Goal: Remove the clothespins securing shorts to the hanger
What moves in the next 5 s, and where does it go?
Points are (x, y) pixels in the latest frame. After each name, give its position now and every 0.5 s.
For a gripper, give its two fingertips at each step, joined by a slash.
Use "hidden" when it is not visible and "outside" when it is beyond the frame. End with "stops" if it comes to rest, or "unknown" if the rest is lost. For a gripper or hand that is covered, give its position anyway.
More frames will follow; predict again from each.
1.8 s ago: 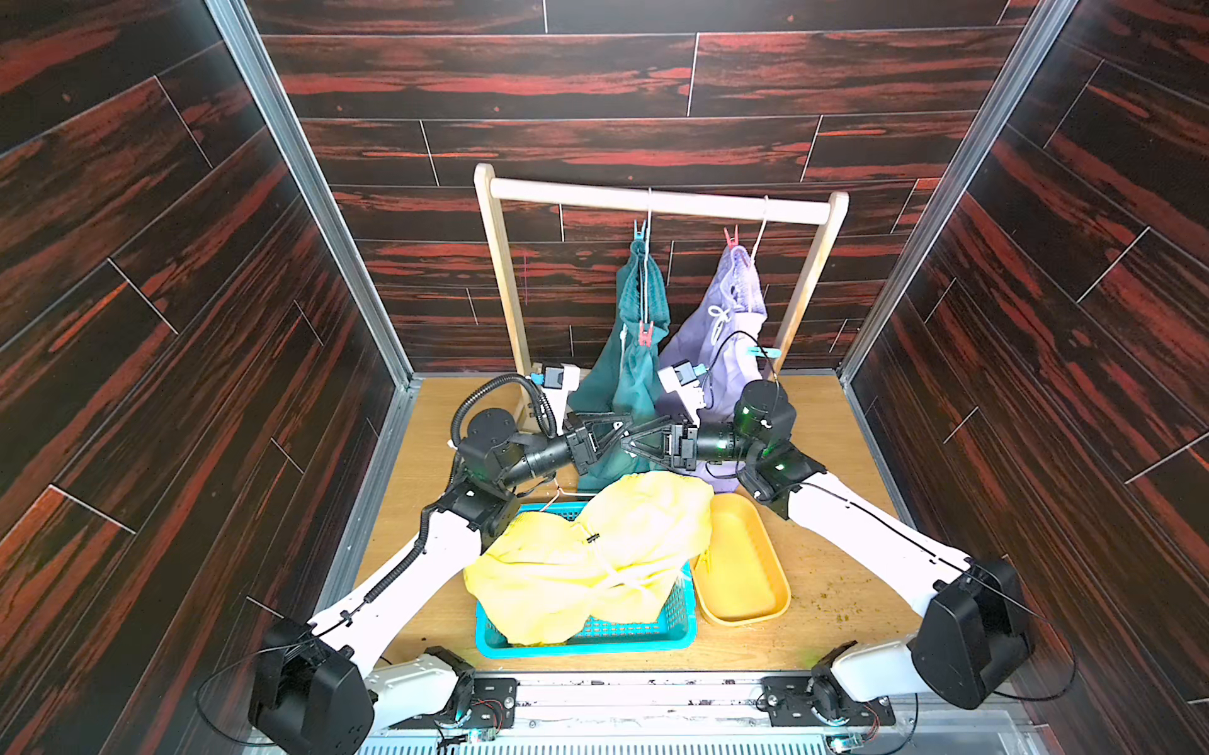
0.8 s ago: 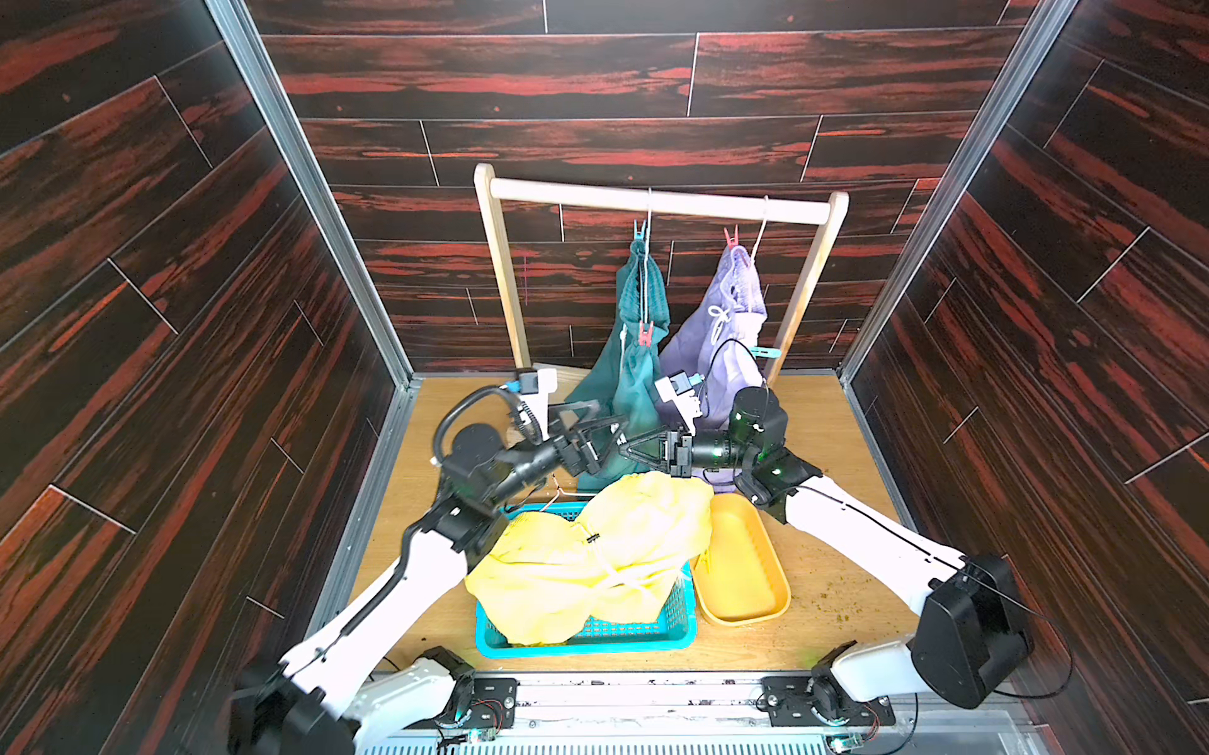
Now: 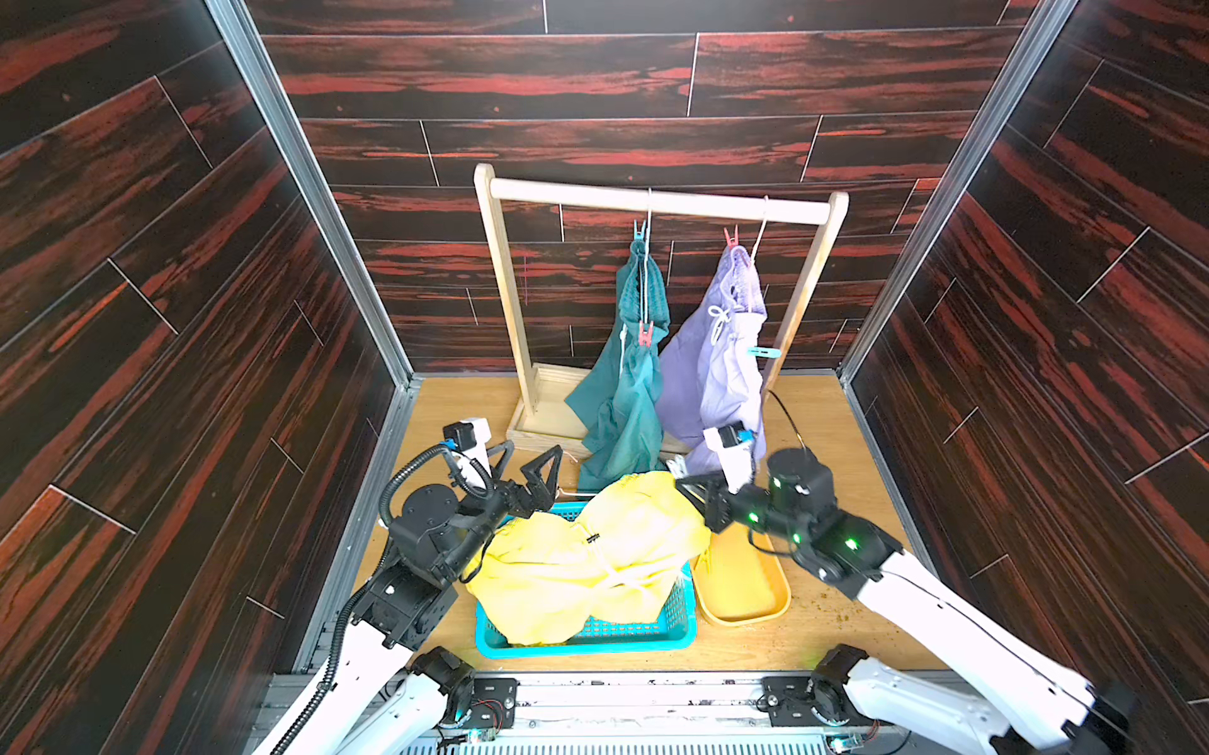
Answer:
white wire hanger: (576, 500) (576, 500) (576, 500) (576, 500) (576, 500) (576, 500) (576, 498) (565, 483) (550, 468) (550, 460) (557, 459)
grey clothespin: (676, 468) (712, 502) (733, 523) hidden (718, 561) stops
robot's left gripper: (514, 443)/(560, 449) (523, 462)/(566, 458) (520, 487)/(556, 467) (522, 491)/(557, 470) (533, 487)/(561, 471) (548, 486)/(567, 476) (561, 473)/(565, 470) (551, 438)/(553, 437) (512, 420)/(515, 420) (522, 408)/(524, 409) (533, 409)/(535, 409)
robot's right gripper: (676, 483)/(681, 480) (731, 510)/(737, 511) (727, 546)/(735, 547) (716, 554)/(742, 558) (726, 508)/(753, 509) (715, 498)/(740, 493) (711, 497)/(736, 491) (693, 484)/(717, 474) (636, 442)/(658, 421) (599, 448)/(617, 420) (586, 462)/(606, 437)

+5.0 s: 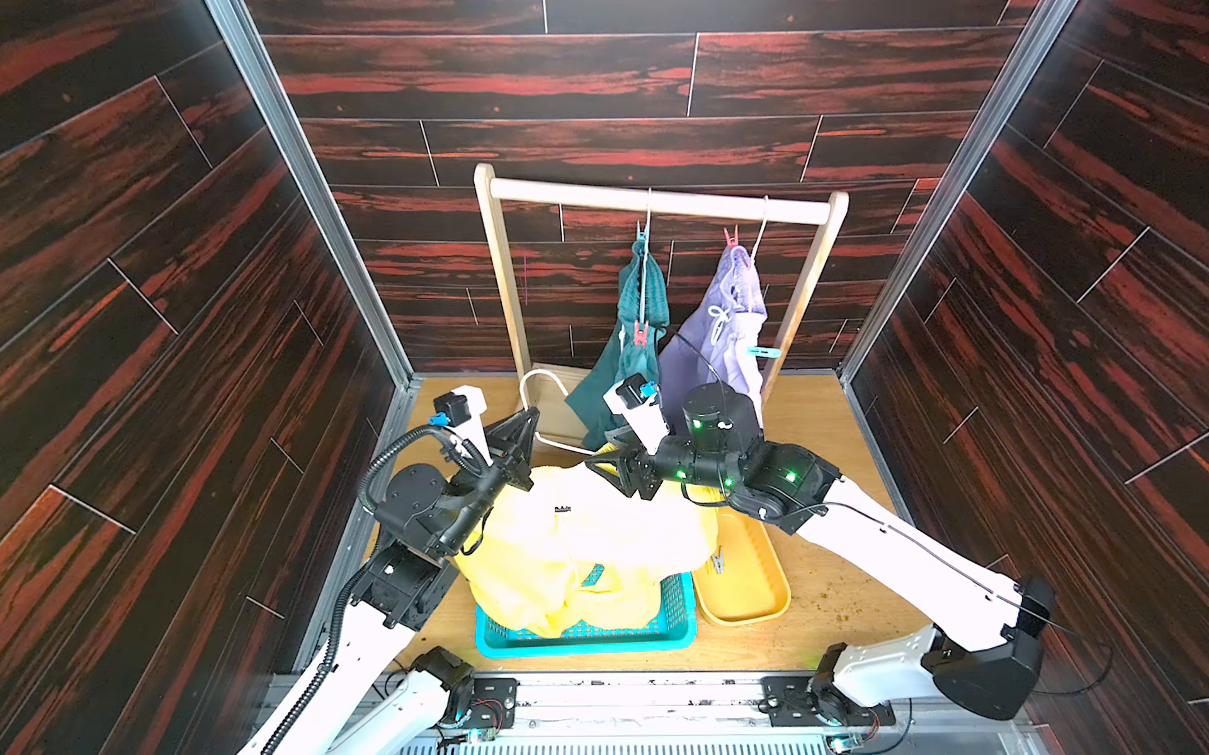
white wire hanger: (557, 459) (559, 462) (560, 465) (562, 465) (560, 458) (565, 457) (576, 462) (580, 468) stops
robot's left gripper: (533, 409)/(535, 409) (532, 412)/(535, 412) (533, 412)/(535, 413) (533, 414)/(535, 414) (523, 414)/(526, 414) (526, 405)/(528, 406) (543, 406)/(546, 406) (553, 410)/(555, 411) (553, 411)/(555, 411) (553, 411)/(555, 411) (539, 406)/(565, 415)
robot's right gripper: (586, 462)/(606, 437) (597, 472)/(602, 464) (614, 471)/(626, 458) (625, 469)/(629, 465) (672, 478)/(676, 476) (688, 495)/(692, 493) (704, 493)/(725, 476) (641, 481)/(655, 450) (606, 481)/(614, 457) (603, 478)/(612, 457) (603, 483)/(604, 481)

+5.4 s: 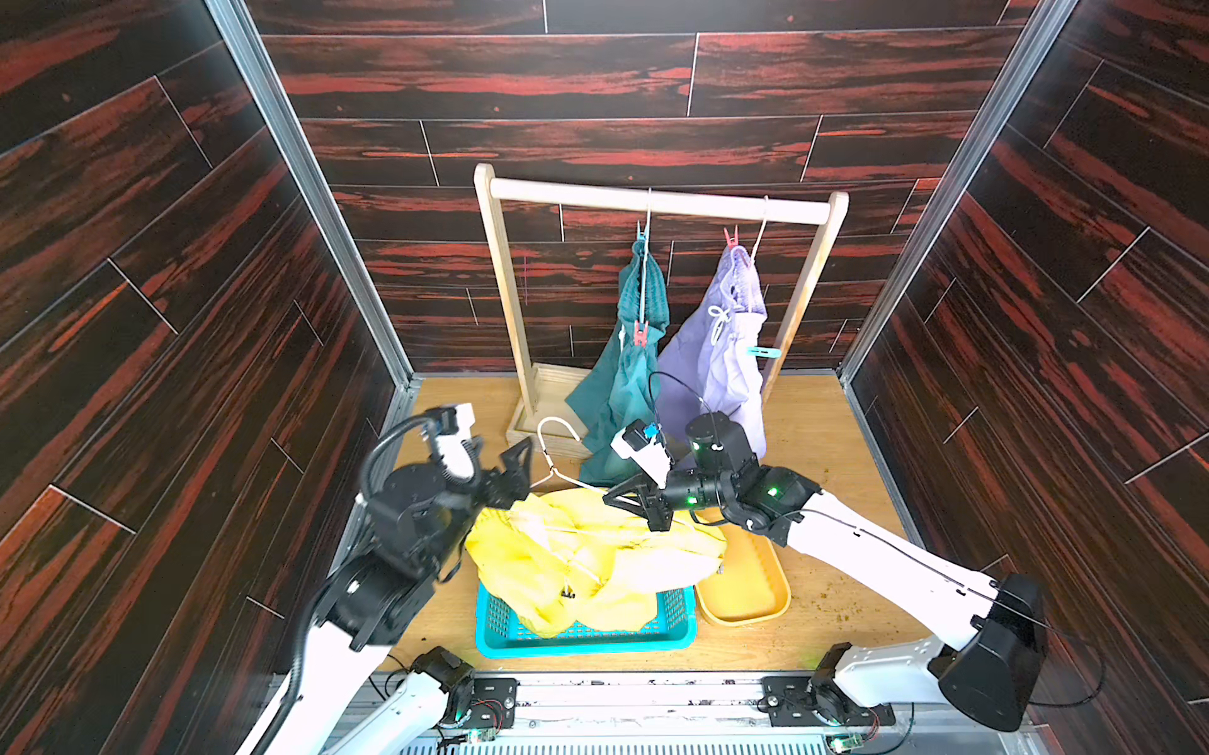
yellow shorts: (591, 557) (593, 557) (594, 557) (596, 555) (588, 549) (569, 541) (546, 549) (545, 552) (563, 558) (574, 567) (579, 573)
white wire hanger: (578, 498) (579, 496) (580, 494) (588, 490) (632, 482) (659, 481) (614, 520) (649, 488) (685, 446) (675, 446) (657, 453)
robot's left gripper: (483, 438)/(530, 440) (449, 508)/(487, 493) (498, 512)/(534, 496) (519, 503)/(520, 502) (495, 491)/(496, 490) (483, 468)/(484, 468) (478, 447)/(479, 447) (525, 445)/(526, 445) (605, 493)/(607, 494) (641, 545)/(642, 546) (618, 577)/(619, 577)
robot's right gripper: (604, 499)/(605, 497) (608, 496)/(608, 495) (607, 496)/(608, 494) (610, 498)/(610, 496) (682, 503)/(683, 501) (694, 489)/(696, 488) (613, 541)/(614, 539) (677, 497)/(679, 496) (723, 466)/(725, 464) (704, 460)/(705, 459) (685, 469)/(686, 468)

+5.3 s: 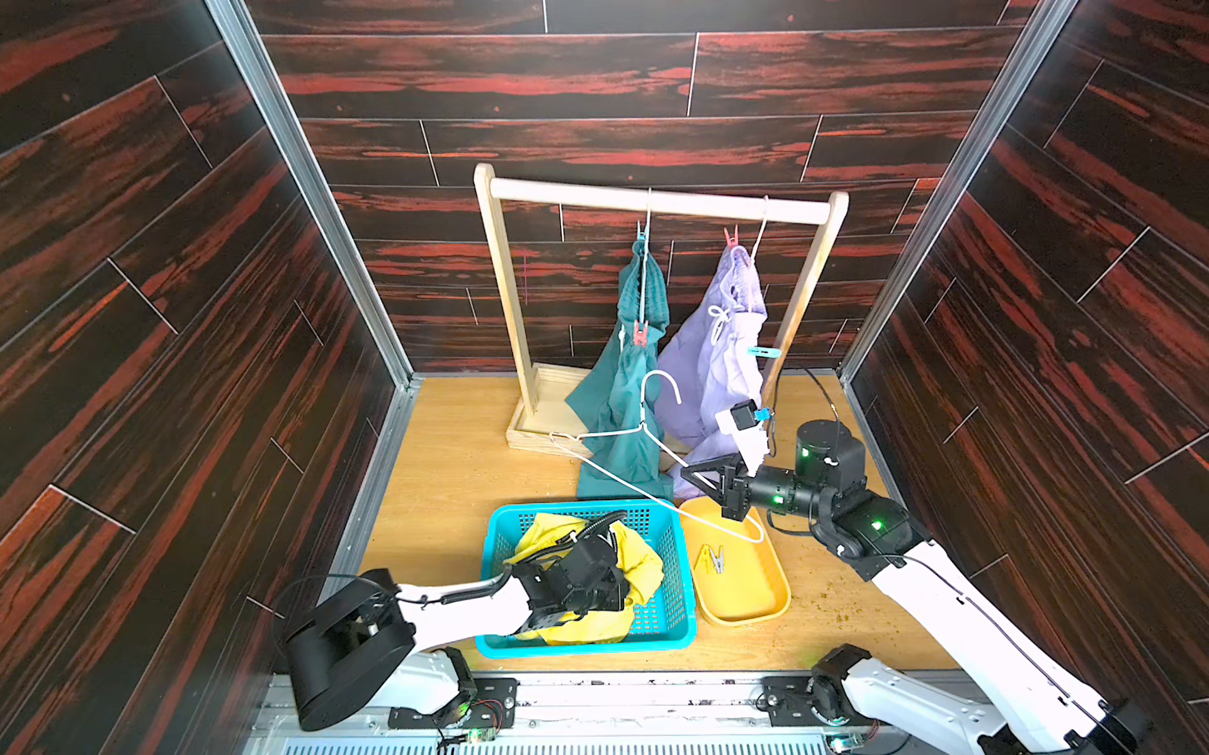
white wire hanger: (646, 457) (653, 444) (647, 429) (650, 433) (663, 451) (666, 470) (669, 489) (673, 508) (627, 443) (581, 379) (525, 327)
robot's left gripper: (625, 588)/(631, 588) (585, 537)/(629, 554) (525, 488)/(576, 514) (518, 439)/(578, 478) (599, 432)/(636, 490) (601, 448)/(630, 515) (587, 474)/(610, 543) (600, 515)/(604, 531) (601, 522)/(602, 525) (545, 469)/(547, 471) (506, 421)/(509, 422)
robot's right gripper: (682, 471)/(683, 470) (686, 465)/(687, 464) (678, 440)/(679, 438) (699, 436)/(699, 434) (710, 459)/(710, 457) (721, 485)/(720, 482) (724, 501)/(723, 498) (726, 508)/(725, 505) (732, 536)/(726, 469) (764, 445)/(811, 386) (779, 412)/(837, 377)

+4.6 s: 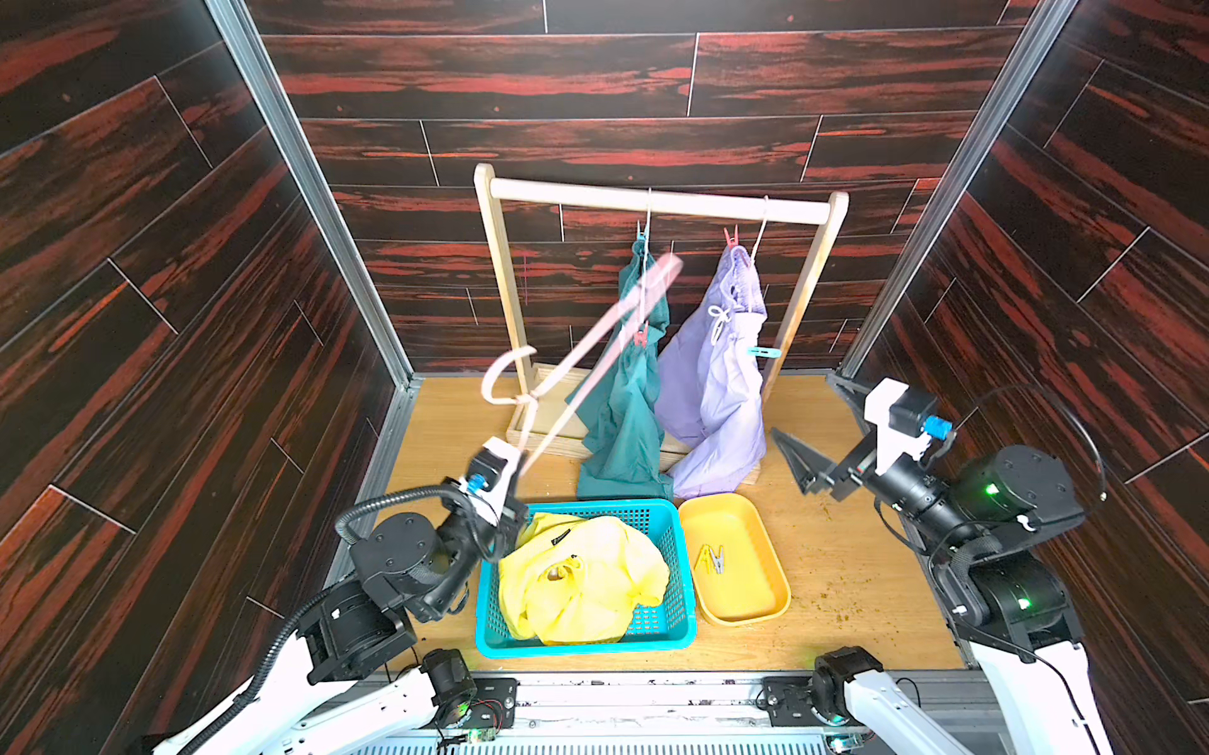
white wire hanger: (572, 366) (522, 324) (512, 308) (532, 277) (552, 254) (552, 264) (547, 269) (542, 277) stops
robot's left gripper: (527, 452)/(529, 453) (510, 418)/(513, 419) (499, 408)/(502, 408) (509, 366)/(512, 366) (542, 311)/(544, 311) (538, 309)/(540, 309) (539, 316)/(541, 316) (506, 351)/(558, 354) (471, 377)/(529, 379) (494, 379)/(546, 385) (583, 362)/(634, 380)
robot's right gripper: (771, 428)/(824, 377) (780, 411)/(838, 378) (771, 412)/(827, 384) (768, 417)/(823, 393) (778, 424)/(835, 401) (786, 437)/(843, 415) (780, 437)/(833, 416) (768, 436)/(818, 414) (759, 426)/(805, 402) (754, 420)/(798, 397) (763, 422)/(810, 398)

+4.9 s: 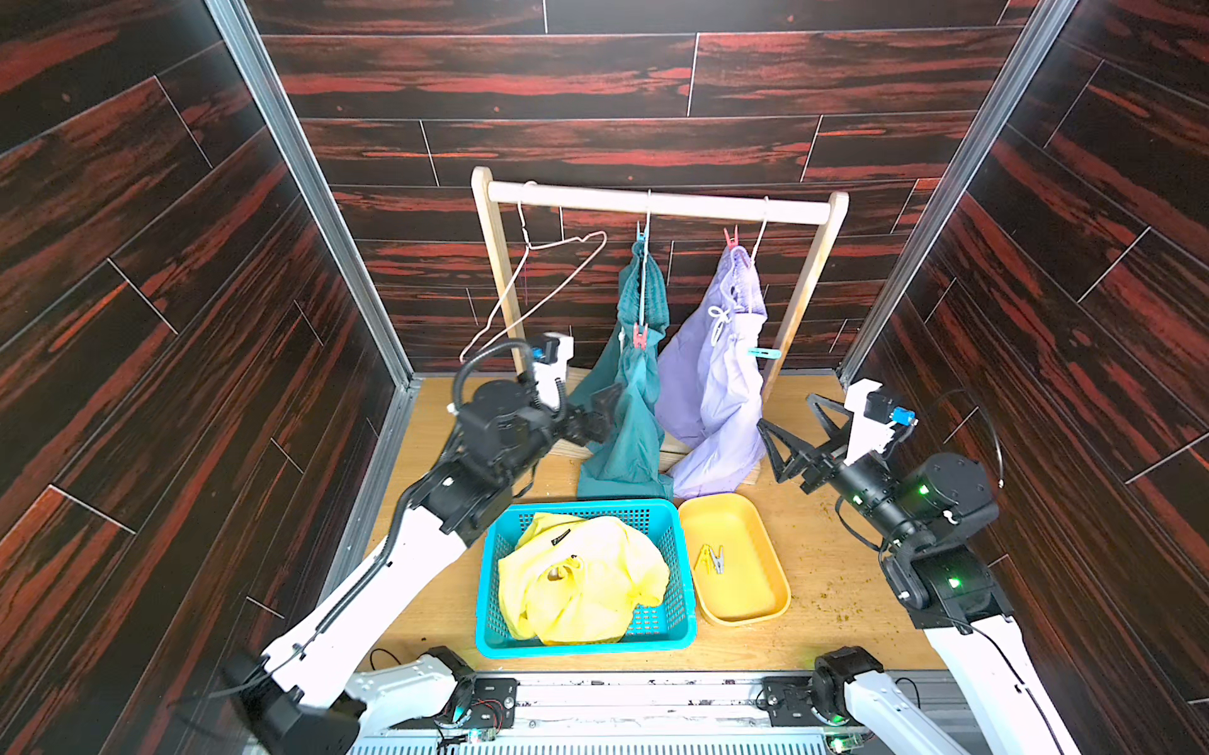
white wire hanger: (644, 279) (644, 279) (644, 279) (642, 277) (637, 282) (632, 292) (625, 304) (613, 323) (605, 330) (601, 328) (596, 327)
pink clothespin: (640, 338) (640, 338) hidden hidden hidden hidden (594, 384) (571, 414) (551, 432) (533, 442) (515, 451)
teal clothespin: (640, 232) (640, 232) (640, 232) (648, 232) (651, 228) (657, 224) (662, 223) (665, 235) (675, 232) (687, 219) (700, 206)
robot's left gripper: (569, 369)/(620, 385) (617, 347)/(670, 362) (606, 356)/(654, 366) (627, 363)/(630, 364) (618, 355)/(620, 355) (606, 374)/(608, 375) (605, 399)/(608, 400) (583, 432)/(585, 433) (581, 461)/(583, 463) (562, 476)/(565, 478) (552, 466)/(554, 468)
robot's right gripper: (760, 421)/(807, 397) (766, 429)/(817, 405) (767, 438)/(820, 414) (765, 435)/(817, 411) (762, 426)/(812, 402) (764, 422)/(808, 406) (764, 385)/(803, 379) (692, 402)/(739, 385) (694, 401)/(745, 373) (721, 412)/(777, 377) (718, 412)/(771, 381)

